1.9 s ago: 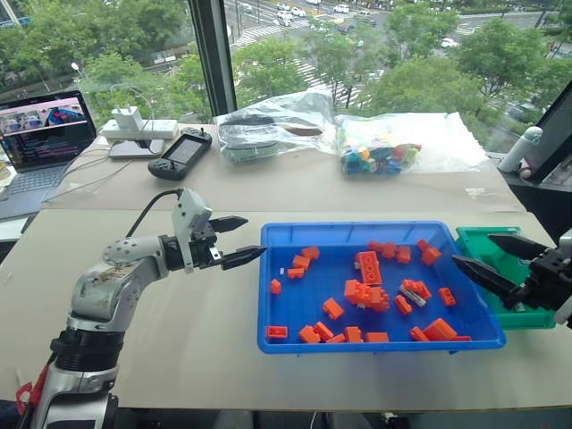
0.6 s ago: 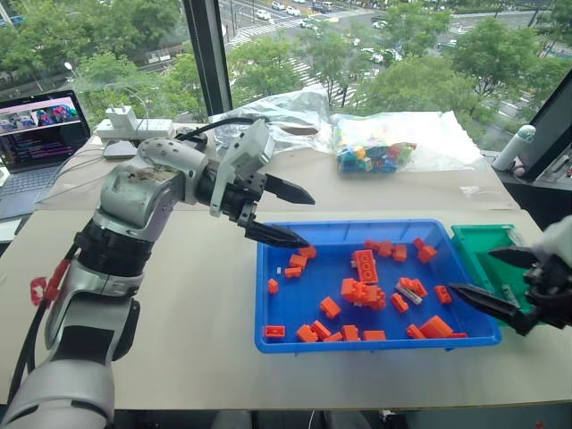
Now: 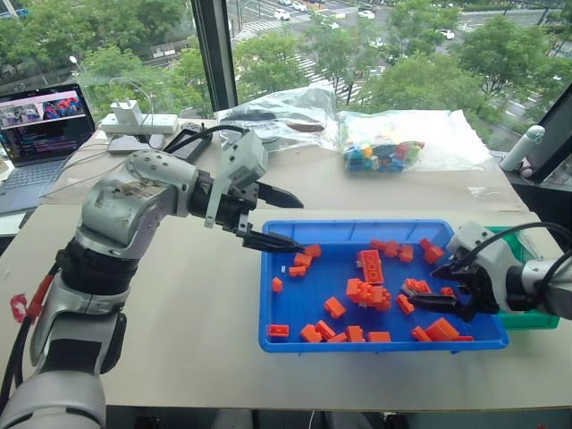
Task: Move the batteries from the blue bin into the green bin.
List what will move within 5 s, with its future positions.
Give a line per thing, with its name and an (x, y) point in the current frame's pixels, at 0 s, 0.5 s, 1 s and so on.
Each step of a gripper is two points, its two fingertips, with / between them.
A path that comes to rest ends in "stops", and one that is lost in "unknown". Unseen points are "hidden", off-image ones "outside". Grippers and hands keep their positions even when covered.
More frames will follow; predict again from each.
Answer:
grey battery: (412, 296) (414, 296) (411, 296) (408, 296) (408, 296) (408, 296) (408, 296) (408, 297) (419, 295) (505, 253) (505, 272)
small red brick: (410, 286) (410, 285) (418, 275) (431, 258) (425, 253) (419, 248) (416, 245) stops
small red brick: (422, 290) hidden hidden (434, 309) (434, 309) (434, 309) (434, 309) (434, 310) (443, 309) stops
left gripper: (304, 207)/(306, 248) (304, 206)/(307, 248) (304, 205)/(307, 247) (306, 203)/(307, 246) (308, 205)/(309, 248) (311, 206)/(311, 250) (313, 207)/(312, 251) (314, 207)/(313, 251) (312, 209)/(310, 254) (315, 214)/(310, 258) (321, 214)/(316, 258)
right gripper: (430, 273)/(407, 299) (416, 275)/(402, 288) (416, 264)/(407, 273) (423, 247)/(417, 252) (422, 255)/(408, 262) (422, 262)/(399, 272) (413, 273)/(399, 279) (406, 284)/(399, 288) (408, 281)/(403, 285) (487, 233)/(483, 237) (515, 253)/(509, 257)

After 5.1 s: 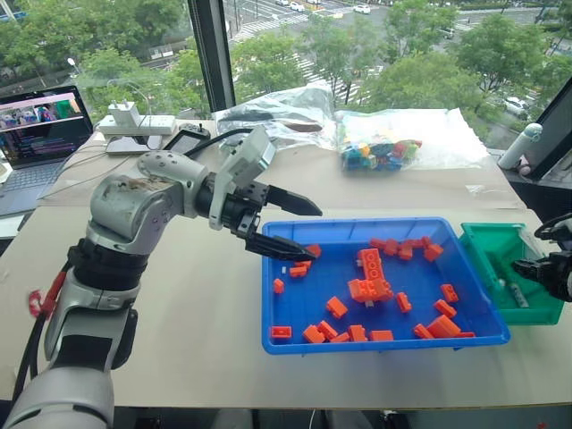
cluster of joined red bricks: (370, 290) (370, 290) (370, 290) (370, 290) (366, 291) hidden hidden hidden hidden hidden (418, 248)
left gripper: (323, 214)/(317, 257) (318, 214)/(313, 257) (315, 213)/(310, 256) (312, 213)/(307, 257) (311, 213)/(307, 257) (311, 213)/(308, 258) (312, 213)/(308, 258) (312, 214)/(308, 259) (310, 215)/(306, 260) stops
right gripper: (517, 261)/(510, 265) (451, 269)/(440, 290) (397, 273)/(382, 306) (386, 273)/(375, 307) (379, 283)/(371, 304) (377, 272)/(368, 299) (375, 262)/(365, 294) (359, 265)/(349, 303) (364, 270)/(353, 306) (369, 274)/(357, 309) (374, 279)/(361, 311)

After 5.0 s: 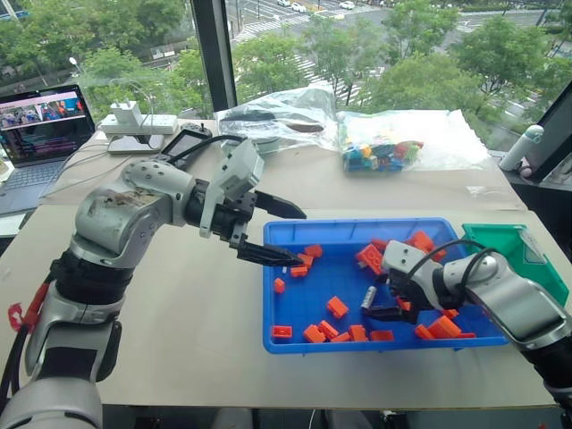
grey battery: (368, 298) (364, 293) (407, 288) (480, 279) (502, 278) hidden hidden hidden hidden hidden hidden
large red brick: (374, 261) (374, 262) (374, 263) (374, 263) (375, 263) (376, 263) (377, 263) (366, 260) (341, 262) (316, 264) (311, 265)
left gripper: (307, 217)/(304, 263) (307, 216)/(304, 261) (311, 215)/(308, 260) (318, 215)/(315, 261) (318, 216)/(315, 261) (313, 216)/(311, 260) (308, 216)/(307, 259) (305, 215)/(304, 259) (303, 213)/(301, 257) stops
right gripper: (374, 279)/(361, 311) (370, 282)/(357, 305) (423, 269)/(404, 293) (510, 246)/(483, 274) (522, 237)/(490, 265) (467, 247)/(441, 270) (412, 257)/(391, 275) (387, 259)/(373, 270) (379, 255)/(368, 264) (371, 252)/(364, 259) (361, 259)/(351, 265)

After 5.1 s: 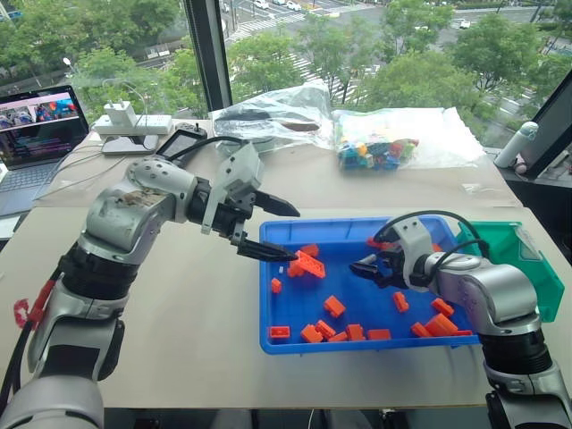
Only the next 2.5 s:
grey battery: (366, 260) (367, 257) (423, 248) (504, 256) (503, 278) hidden
left gripper: (300, 215)/(299, 257) (300, 214)/(298, 257) (301, 216)/(300, 257) (302, 216)/(302, 256) (289, 203)/(295, 240) (273, 187)/(288, 220)
right gripper: (359, 261)/(349, 266) (359, 258)/(353, 263) (414, 248)/(408, 251) (496, 240)/(489, 243) (498, 239)/(478, 248) (500, 231)/(461, 248)

